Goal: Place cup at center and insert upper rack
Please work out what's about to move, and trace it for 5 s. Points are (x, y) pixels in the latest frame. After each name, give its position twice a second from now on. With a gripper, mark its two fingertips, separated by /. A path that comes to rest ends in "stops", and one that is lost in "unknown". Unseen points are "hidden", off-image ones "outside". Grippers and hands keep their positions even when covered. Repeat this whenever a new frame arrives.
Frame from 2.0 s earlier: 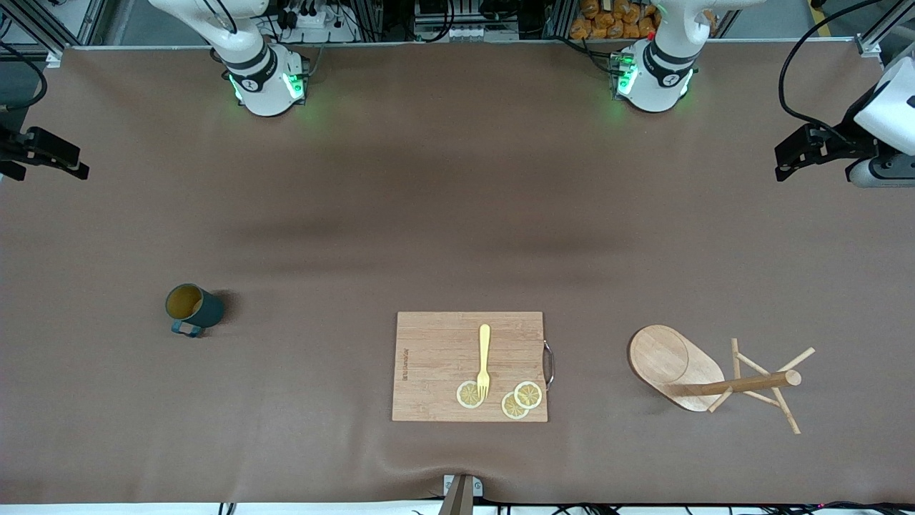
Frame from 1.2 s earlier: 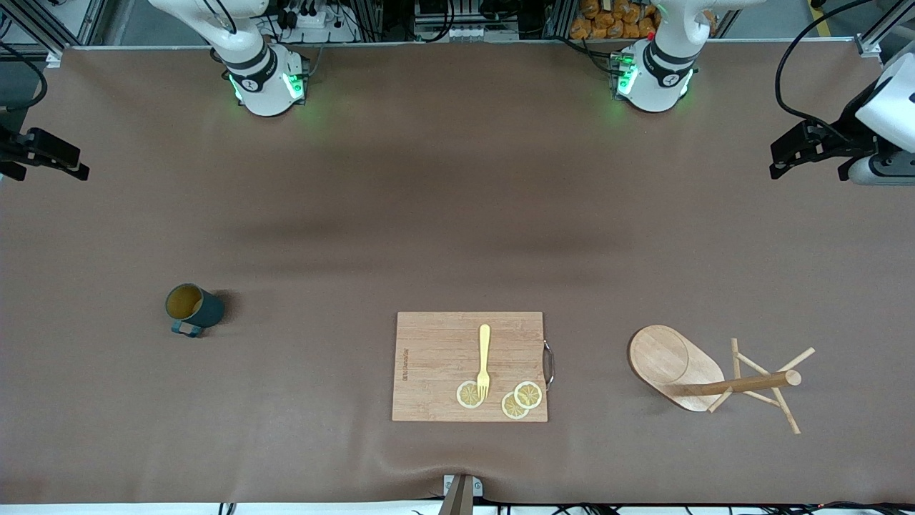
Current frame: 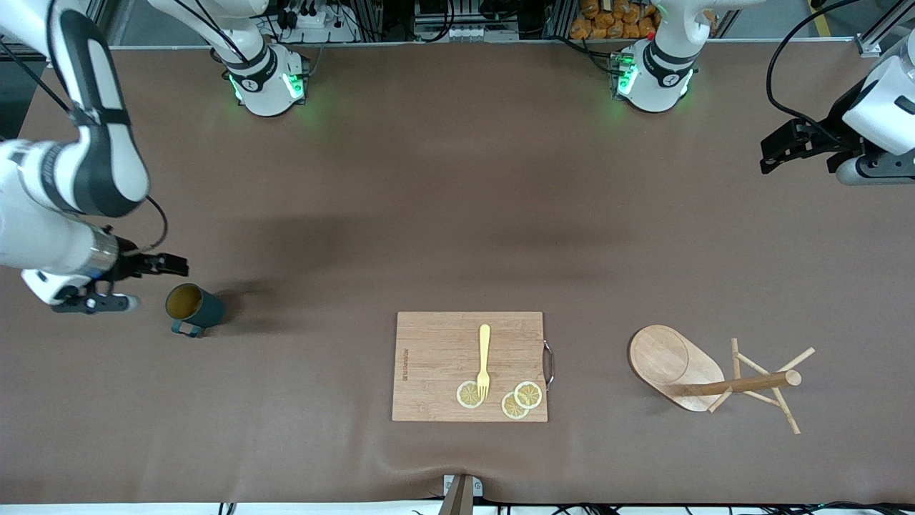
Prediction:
dark teal mug: (194, 309) (194, 309) (194, 309) (194, 308) (197, 307) (238, 308) (293, 303) hidden hidden hidden hidden
robot's right gripper: (140, 273)/(183, 271) (175, 300)/(215, 297) (185, 298)/(223, 295) (194, 295)/(214, 294) (206, 297)/(208, 297) (252, 306)/(254, 306) (328, 294)/(330, 295) (419, 268)/(421, 268) (475, 238)/(476, 239) (481, 248)/(482, 248) (471, 248)/(490, 256)

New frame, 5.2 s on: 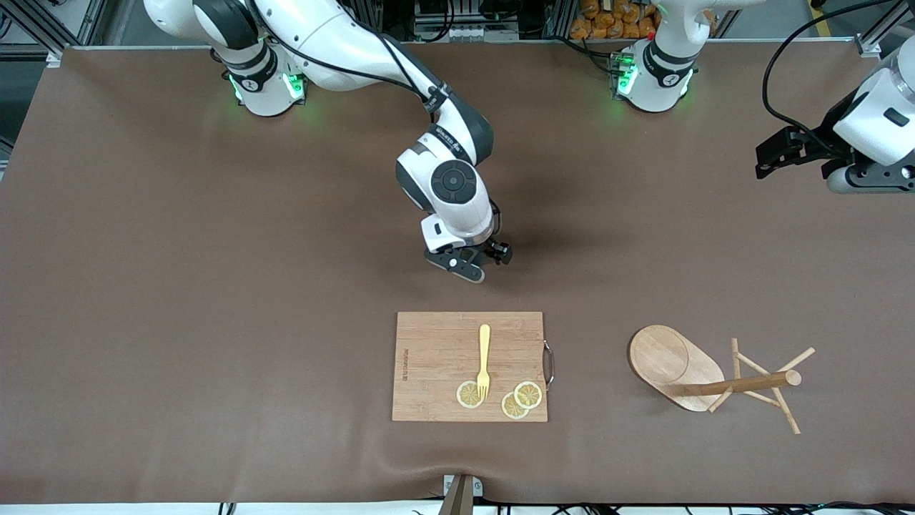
robot's left gripper: (760, 174)/(820, 174) (743, 181)/(802, 178) (638, 200)/(687, 178) (523, 227)/(559, 195) (432, 244)/(460, 213) (406, 249)/(429, 222) (405, 252)/(429, 228) (398, 249)/(428, 231) (395, 246)/(428, 232) (405, 241)/(439, 226) (408, 244)/(443, 229)
robot's right gripper: (468, 247)/(498, 260) (438, 235)/(479, 247) (285, 258)/(332, 263) (138, 252)/(185, 249) (29, 178)/(85, 175) (21, 156)/(76, 157) (22, 146)/(77, 149) (15, 144)/(71, 148) (28, 146)/(85, 148) (36, 152)/(93, 153) (35, 152)/(92, 153)

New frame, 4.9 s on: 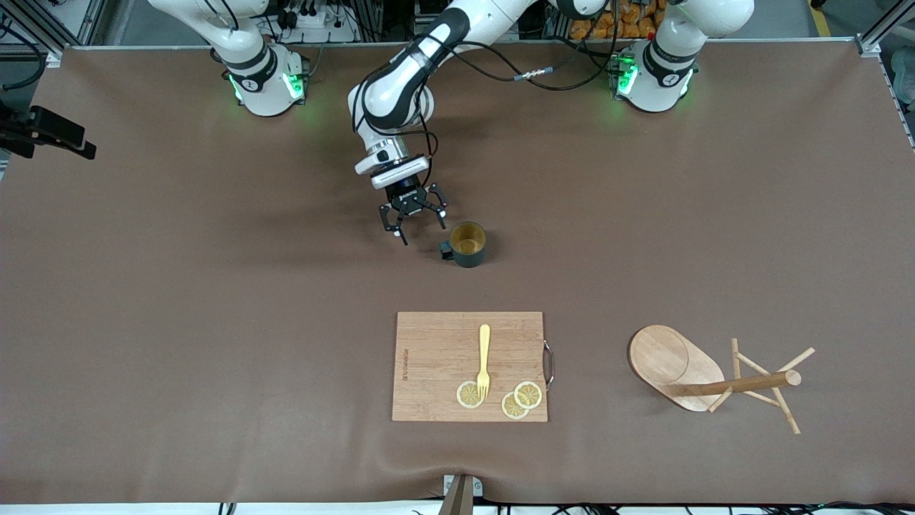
dark teal mug: (466, 245) (466, 245) (466, 245) (464, 245) (460, 245) (455, 246) (451, 246) (444, 244) (437, 242) (431, 240) (443, 235)
robot's left gripper: (408, 243)/(443, 228) (410, 248)/(444, 234) (415, 254)/(447, 242) (417, 261)/(447, 251) (426, 262)/(440, 257) (432, 261)/(435, 260) (429, 260)/(431, 259) (417, 254)/(419, 253) (405, 251)/(407, 250) stops

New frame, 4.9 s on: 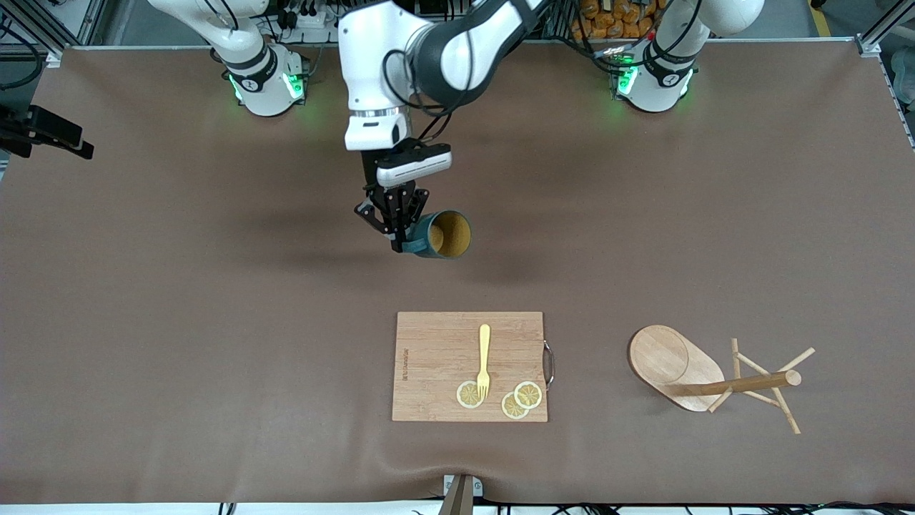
dark teal mug: (440, 236) (455, 228) (472, 221) (491, 209) (497, 205) (523, 230) (554, 256) (586, 281) (622, 291) (655, 297) (685, 306)
robot's left gripper: (398, 250)/(400, 249) (411, 244)/(413, 243) (424, 230)/(426, 229) (449, 220)/(450, 219) (462, 217)/(463, 215) (495, 244)/(496, 242) (531, 272)/(532, 270) (564, 294)/(564, 292) (603, 306)/(603, 304) (655, 314)/(654, 312) (701, 321)/(700, 319)

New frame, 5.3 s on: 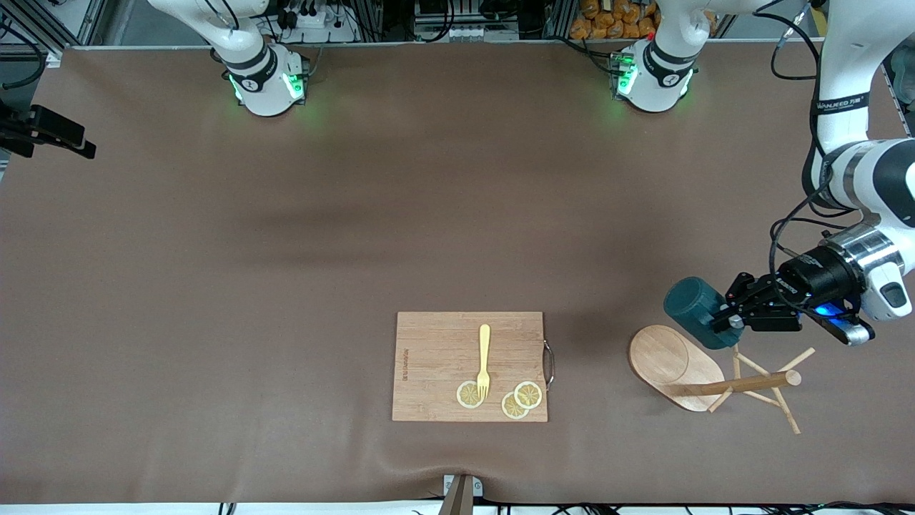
dark teal mug: (703, 312) (717, 318) (724, 323) (731, 328) (736, 333) (739, 338) (743, 343) (744, 344) (743, 346) (739, 349) (734, 356)
robot's left gripper: (713, 328)/(711, 326) (733, 332)/(730, 330) (745, 337)/(742, 335) (756, 336)/(753, 335) (765, 338)/(762, 336) (764, 341)/(761, 340) (770, 344)/(767, 342) (771, 344)/(768, 344) (777, 347)/(765, 344) (794, 351)/(761, 343) (812, 352)/(758, 339)

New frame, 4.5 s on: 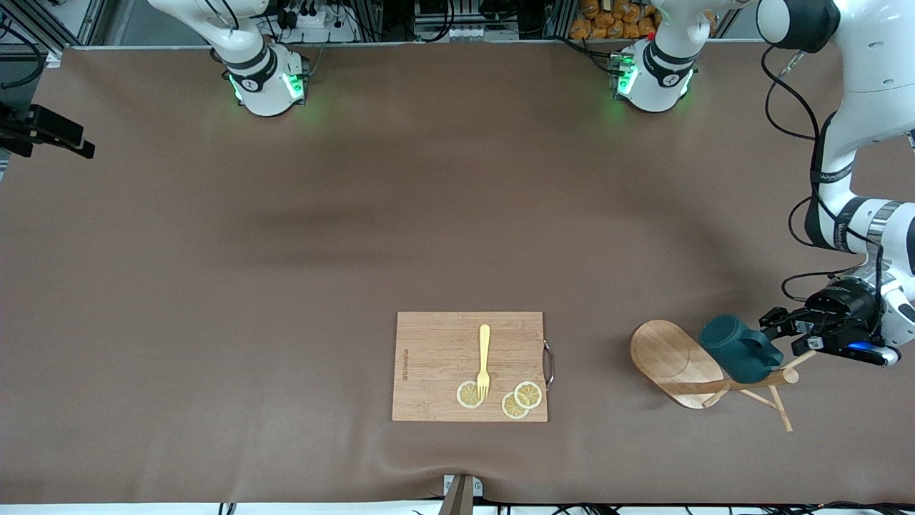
robot's left gripper: (795, 351)/(761, 343) (812, 352)/(758, 339) (820, 349)/(765, 336) (830, 335)/(780, 323) (853, 321)/(809, 311) (851, 301)/(829, 293) (793, 295)/(810, 291) (772, 268)/(817, 266) (768, 248)/(826, 250) (765, 211)/(824, 217) (733, 191)/(797, 196)
robot's right gripper: (33, 151)/(91, 152) (33, 151)/(91, 152) (33, 151)/(90, 152) (33, 151)/(91, 152) (32, 150)/(90, 152) (32, 150)/(90, 151) (32, 150)/(90, 151) (29, 150)/(87, 151) (21, 149)/(79, 151) (18, 148)/(76, 151) (11, 147)/(69, 151)

